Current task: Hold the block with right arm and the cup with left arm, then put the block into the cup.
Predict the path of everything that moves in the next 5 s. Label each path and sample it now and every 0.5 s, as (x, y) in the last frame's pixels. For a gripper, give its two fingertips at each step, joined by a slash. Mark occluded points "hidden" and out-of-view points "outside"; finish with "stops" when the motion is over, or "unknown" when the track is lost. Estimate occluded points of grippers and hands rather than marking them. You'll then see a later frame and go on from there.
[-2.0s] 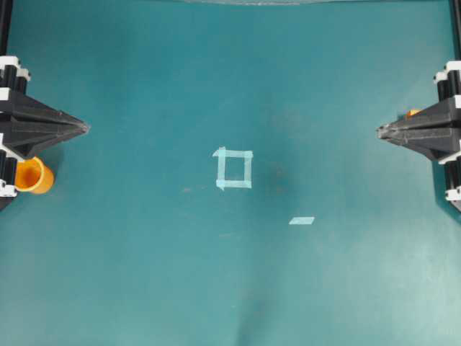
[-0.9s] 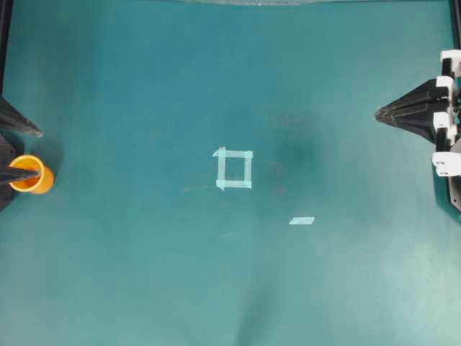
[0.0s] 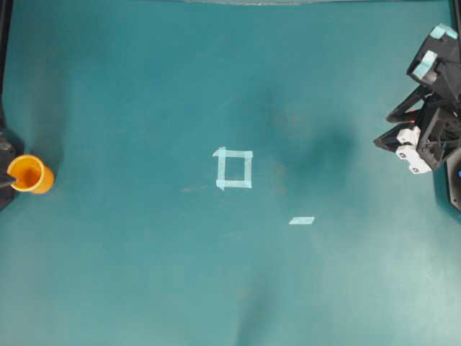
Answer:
orange cup: (31, 174) (31, 174) (31, 174) (31, 174) (31, 174) (31, 174) (31, 174) (31, 181) (32, 183) (29, 183) (47, 194)
robot's left gripper: (15, 141)/(22, 183) (16, 147)/(33, 184) (20, 152)/(44, 184) (19, 156)/(45, 186) (24, 163)/(50, 193) (24, 168)/(51, 199) (27, 170)/(53, 200) (44, 186)/(66, 208) (47, 189)/(64, 206) (42, 191)/(51, 200) (39, 198)/(44, 205)

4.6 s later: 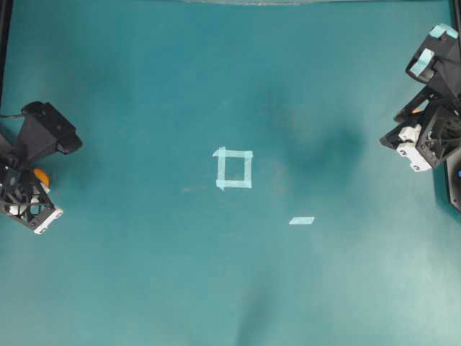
orange cup: (29, 183) (52, 197) (76, 211) (100, 221) (125, 228) (136, 231) (138, 228) (155, 209) (179, 191) (201, 181) (224, 170)
orange block: (414, 119) hidden hidden hidden (414, 119) hidden (388, 109) (344, 101) (295, 106) (266, 125) (237, 143)
robot's left gripper: (40, 191)/(47, 199) (41, 203)/(46, 211) (68, 222)/(65, 232) (100, 229)/(94, 237) (124, 233)/(116, 241) (127, 233)/(120, 241) (127, 233)/(120, 240) (139, 209)/(132, 216) (181, 185)/(173, 190) (208, 165)/(199, 170) (216, 166)/(208, 171)
robot's right gripper: (377, 146)/(399, 113) (380, 141)/(403, 111) (404, 126)/(438, 113) (403, 114)/(441, 106) (406, 111)/(444, 106) (402, 116)/(438, 111) (400, 117)/(429, 111) (329, 105)/(348, 85) (293, 118)/(300, 89) (267, 141)/(266, 107) (240, 161)/(236, 126)

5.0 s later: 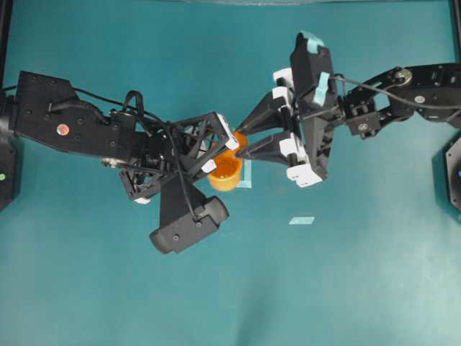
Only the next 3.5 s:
orange block: (236, 143) (233, 151) (231, 157) (229, 165) (227, 170) stops
robot's right gripper: (240, 161)/(236, 127) (237, 174)/(232, 139) (236, 173)/(232, 138) (239, 185)/(231, 139) (239, 184)/(232, 139) (239, 184)/(232, 138) (238, 181)/(233, 136) (238, 179)/(233, 134)

